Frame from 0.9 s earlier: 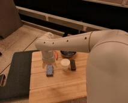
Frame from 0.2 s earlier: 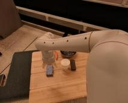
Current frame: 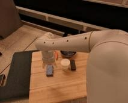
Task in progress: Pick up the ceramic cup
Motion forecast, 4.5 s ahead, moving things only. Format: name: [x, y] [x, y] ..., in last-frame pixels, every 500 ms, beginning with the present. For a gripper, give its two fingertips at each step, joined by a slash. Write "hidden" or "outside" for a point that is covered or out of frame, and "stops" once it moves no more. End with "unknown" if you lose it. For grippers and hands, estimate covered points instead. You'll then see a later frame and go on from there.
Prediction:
robot's right gripper: [45, 68]/[57, 66] [45, 68]/[57, 66] [45, 68]/[57, 66] [46, 63]/[58, 62] [49, 58]/[61, 57] [53, 61]/[64, 60] [55, 63]/[66, 62] [55, 64]/[65, 63] [56, 66]/[61, 66] [59, 62]/[60, 62]

